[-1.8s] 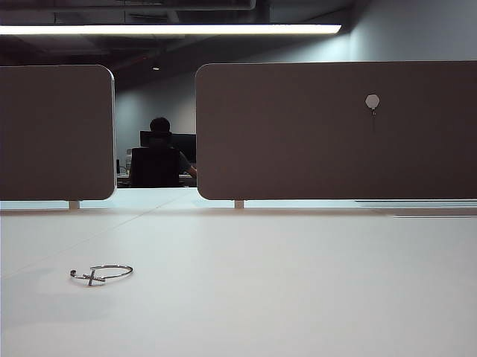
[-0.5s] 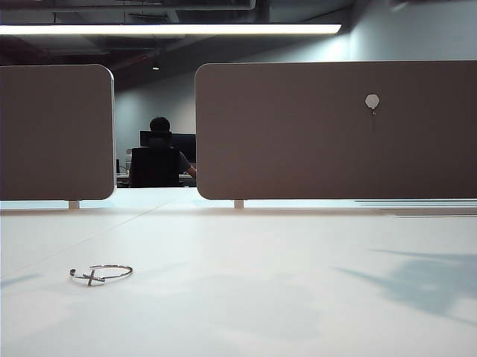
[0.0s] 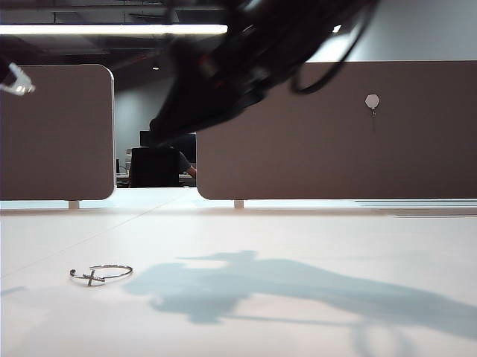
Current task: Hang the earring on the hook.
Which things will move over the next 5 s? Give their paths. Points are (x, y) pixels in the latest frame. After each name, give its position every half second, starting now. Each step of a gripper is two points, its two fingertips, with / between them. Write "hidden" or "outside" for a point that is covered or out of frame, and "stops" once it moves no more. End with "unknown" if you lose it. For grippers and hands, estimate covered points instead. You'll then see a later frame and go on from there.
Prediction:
silver hoop earring: (101, 274) (101, 274) (101, 274) (113, 271) (128, 204) (218, 185) (356, 213) (412, 222) (412, 222) (412, 222) (407, 223)
robot's left gripper: outside/(14, 85) outside outside outside outside outside/(21, 69) outside/(35, 33) (10, 49)/(62, 27) (53, 108)/(104, 91) stops
robot's right gripper: (151, 138)/(188, 122) (99, 230)/(124, 199) (101, 294)/(120, 253) (103, 288)/(112, 271) (121, 265)/(123, 263) outside (269, 5)/(271, 6) (382, 101)/(385, 101) (372, 211)/(408, 207) (375, 225)/(410, 220) (391, 226)/(393, 226)

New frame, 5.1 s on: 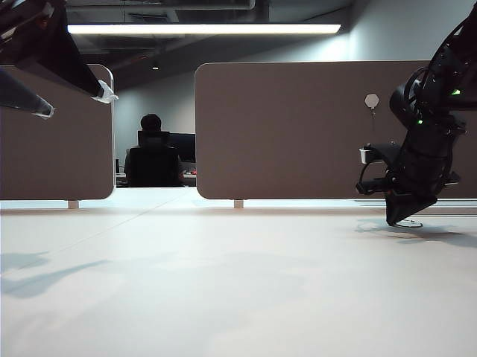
silver hoop earring: (405, 223) (375, 134) (367, 71) (389, 94) (379, 111) (373, 129) (374, 130) stops
robot's left gripper: (53, 110)/(104, 94) (53, 111)/(104, 95) (72, 64)/(121, 47) (103, 89)/(152, 76) (110, 103)/(158, 92) (109, 101)/(157, 93) (109, 103)/(157, 95) (108, 109)/(156, 101) (108, 109)/(156, 101) (110, 78)/(141, 69) outside
robot's right gripper: (391, 227)/(394, 226) (370, 147)/(372, 147) (369, 57)/(371, 57) (376, 77)/(378, 77) (371, 98)/(373, 98) (367, 128)/(368, 128) (366, 129)/(368, 129) (367, 119)/(369, 119) (370, 126)/(372, 125) (377, 75)/(379, 75) outside

